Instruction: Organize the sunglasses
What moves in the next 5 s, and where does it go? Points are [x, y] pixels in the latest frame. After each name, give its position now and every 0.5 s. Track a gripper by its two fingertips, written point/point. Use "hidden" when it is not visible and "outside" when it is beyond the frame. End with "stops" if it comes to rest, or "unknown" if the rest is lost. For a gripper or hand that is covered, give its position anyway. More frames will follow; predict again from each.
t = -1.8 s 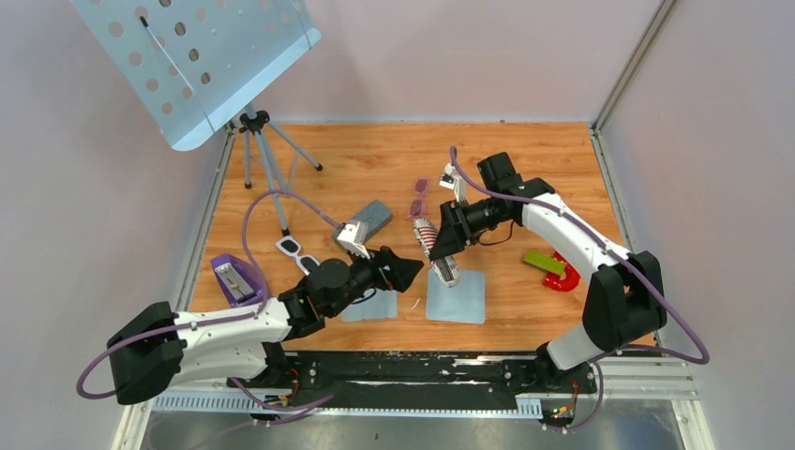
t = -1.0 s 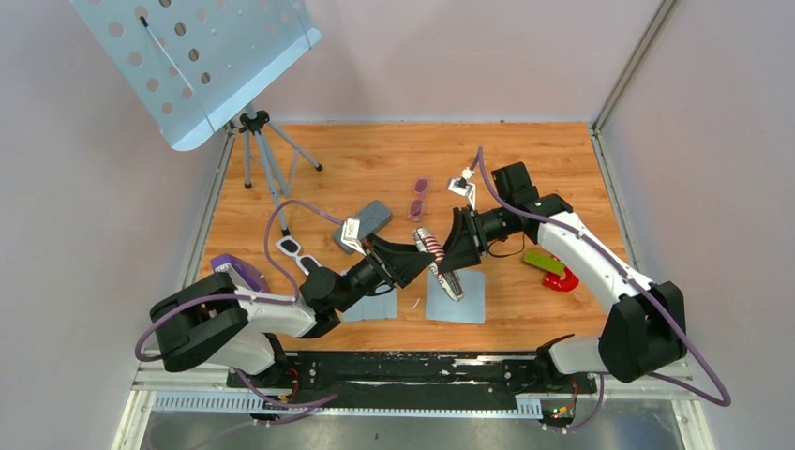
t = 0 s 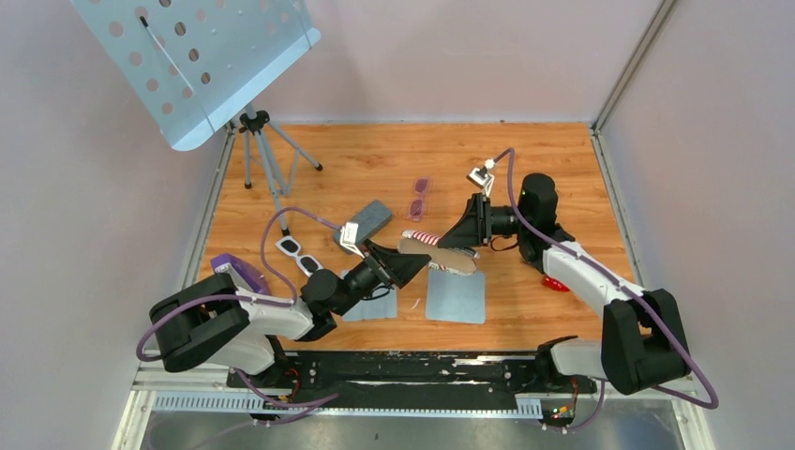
striped glasses case with tan lining: [440, 252] [441, 256] [441, 259] [437, 264] [437, 269] [444, 275] [452, 281] [440, 279] stops
robot's left gripper: [422, 252]/[429, 255] [430, 259]/[435, 259] [431, 254]/[432, 254] [420, 272]/[422, 271] [426, 273]/[428, 272] [430, 274]/[431, 272] [430, 278]/[437, 269] [434, 274]/[442, 265] [421, 266]/[433, 261] [402, 267]/[418, 265] [397, 268]/[413, 265]
robot's right gripper: [437, 243]/[436, 243] [438, 242]/[438, 243] [441, 237]/[445, 228] [453, 261]/[459, 240] [454, 266]/[457, 248] [453, 259]/[454, 252] [455, 246]/[456, 244] [457, 250]/[458, 244] [454, 275]/[461, 265] [449, 278]/[465, 266] [454, 271]/[461, 268]

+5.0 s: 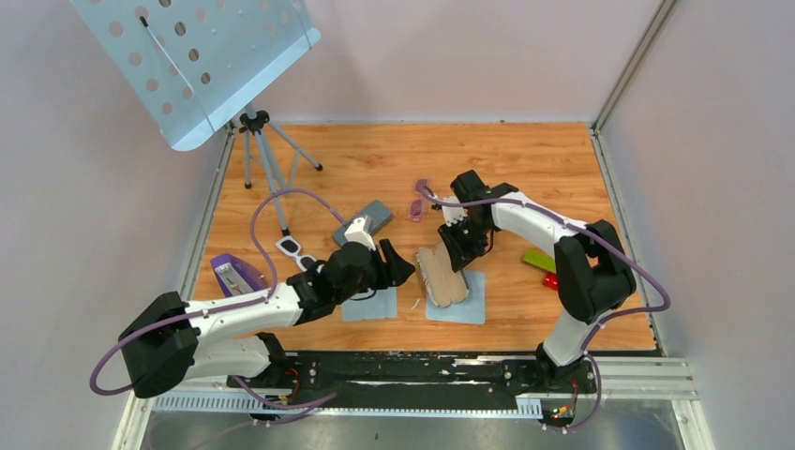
striped glasses case with tan lining: [442, 275] [448, 257] [453, 240] [461, 234] [464, 230] stops
robot's left gripper: [397, 268]/[413, 265] [393, 271]/[409, 269] [390, 271]/[406, 269] [383, 271]/[400, 269] [380, 272]/[397, 270] [380, 272]/[397, 270] [379, 272]/[397, 270] [382, 271]/[400, 273] [418, 257]/[434, 267] [425, 258]/[433, 265] [428, 261]/[433, 268]
robot's right gripper: [454, 270]/[460, 266] [459, 260]/[460, 260] [462, 218]/[462, 218] [467, 206]/[467, 206] [464, 210]/[464, 210] [464, 213]/[464, 213] [461, 214]/[461, 210] [467, 219]/[469, 212] [491, 252]/[493, 247] [484, 268]/[486, 263] [482, 272]/[484, 266]

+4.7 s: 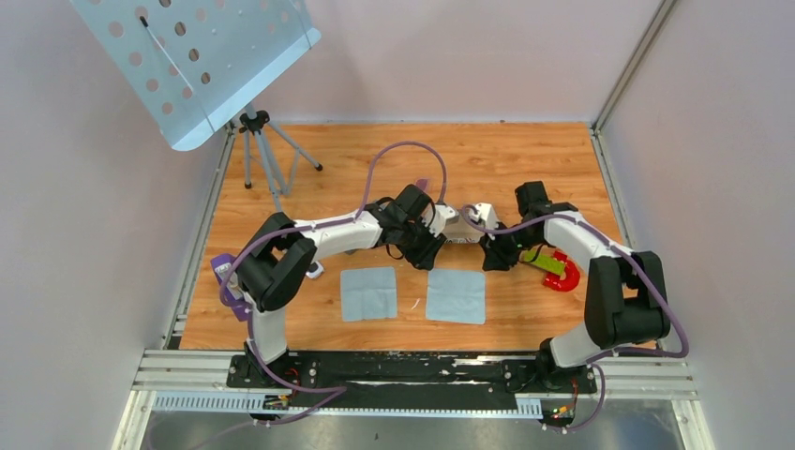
robot's left gripper: [426, 260]/[432, 268] [430, 261]/[435, 267] [426, 261]/[433, 269] [411, 261]/[419, 267] [410, 252]/[418, 255] [420, 254]/[427, 257] [411, 263]/[418, 269] [409, 252]/[413, 260] [427, 251]/[429, 260] [418, 263]/[420, 274] [429, 255]/[431, 263]
robot's right gripper: [483, 268]/[485, 263] [481, 273]/[483, 267] [482, 276]/[483, 270] [480, 277]/[481, 272] [479, 276]/[479, 276] stops

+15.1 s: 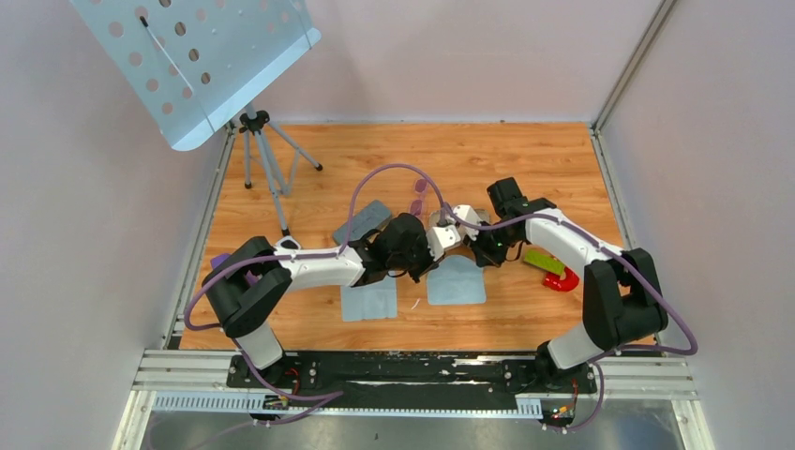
robot's left gripper: [439, 266]/[439, 266] [438, 273]/[438, 273] [438, 280]/[438, 280] [435, 281]/[435, 281] [435, 281]/[435, 281] [433, 284]/[433, 284] [430, 287]/[432, 292] [430, 287]/[432, 295] [412, 261]/[419, 269] [410, 258]/[417, 265] [406, 256]/[414, 263]
robot's right gripper: [478, 265]/[478, 265] [479, 273]/[479, 273] [482, 281]/[482, 281] [482, 286]/[482, 286] [481, 285]/[481, 285] [482, 289]/[482, 289] [484, 295]/[485, 292] [481, 298]/[482, 293] [471, 273]/[472, 272] [473, 275]/[474, 274] [472, 281]/[472, 280]

